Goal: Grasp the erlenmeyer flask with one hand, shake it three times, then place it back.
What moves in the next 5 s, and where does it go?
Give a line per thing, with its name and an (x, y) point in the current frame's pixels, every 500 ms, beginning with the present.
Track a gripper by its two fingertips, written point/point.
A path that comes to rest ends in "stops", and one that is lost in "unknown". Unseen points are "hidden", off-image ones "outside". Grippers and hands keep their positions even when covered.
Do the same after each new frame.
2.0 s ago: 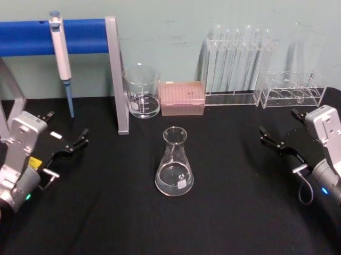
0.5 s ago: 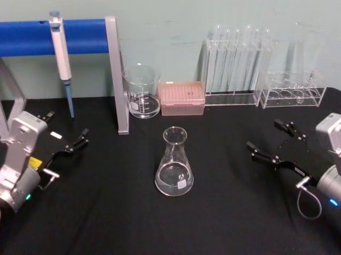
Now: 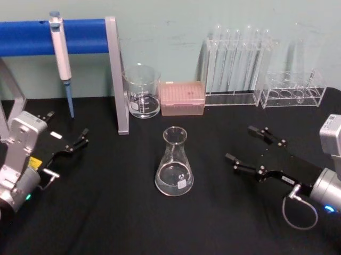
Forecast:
robot's right gripper: (228, 157)/(250, 131) (208, 165)/(226, 137) (189, 165)/(205, 138) (175, 159)/(189, 133) (168, 154)/(183, 129) (164, 154)/(179, 129) (164, 154)/(178, 129) (164, 155)/(178, 130) (164, 155)/(178, 130) (164, 155)/(178, 130) (166, 150)/(175, 135)

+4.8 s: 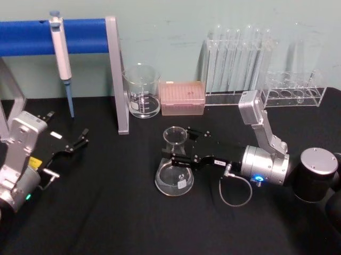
glass erlenmeyer flask: (174, 165) (175, 163) (175, 163) (181, 139) (192, 112) (212, 102) (215, 102) (183, 116) (157, 130) (184, 119) (210, 108)
robot's right gripper: (165, 152)/(176, 133) (168, 148)/(174, 136) (168, 148)/(174, 136) (173, 127)/(181, 118) (188, 91)/(201, 83) (211, 80)/(225, 74) (214, 82)/(228, 76) (175, 98)/(186, 88) (148, 113)/(158, 101) (182, 90)/(195, 81) (239, 75)/(254, 70)

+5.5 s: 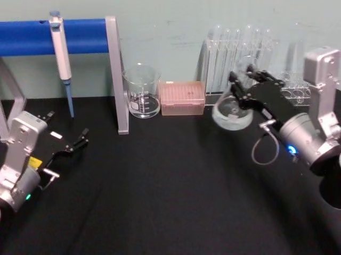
glass erlenmeyer flask: (237, 97) (193, 109) (174, 115) (197, 107) (239, 94) (244, 93) (206, 105) (178, 114) (172, 117) (172, 120) (173, 129)
robot's right gripper: (233, 77)/(248, 71) (183, 90)/(196, 81) (161, 101)/(172, 89) (188, 88)/(200, 79) (237, 74)/(252, 68) (239, 73)/(254, 67) (197, 85)/(211, 77) (168, 97)/(180, 86) (164, 100)/(175, 89) (164, 101)/(175, 90) (165, 112)/(175, 100)

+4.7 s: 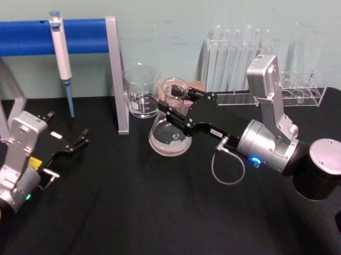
glass erlenmeyer flask: (172, 121) (173, 135) (174, 148) (174, 157) (173, 165) (173, 170) (174, 172) stops
robot's right gripper: (164, 104)/(175, 92) (166, 118)/(175, 107) (166, 132)/(175, 120) (164, 142)/(172, 130) (164, 150)/(172, 138) (164, 156)/(171, 144) (164, 158)/(171, 146) (164, 158)/(171, 147) (165, 159)/(172, 147) (163, 161)/(172, 146) (161, 167)/(176, 141)

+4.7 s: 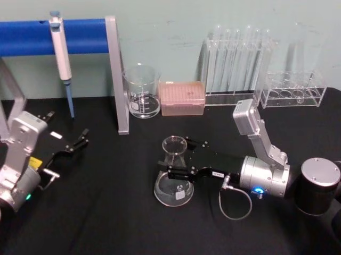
robot's right gripper: (162, 164)/(174, 143) (161, 166)/(176, 141) (162, 167)/(177, 141) (170, 173)/(184, 147) (193, 175)/(207, 148) (220, 126)/(243, 107) (223, 115)/(251, 103) (222, 131)/(250, 121) stops

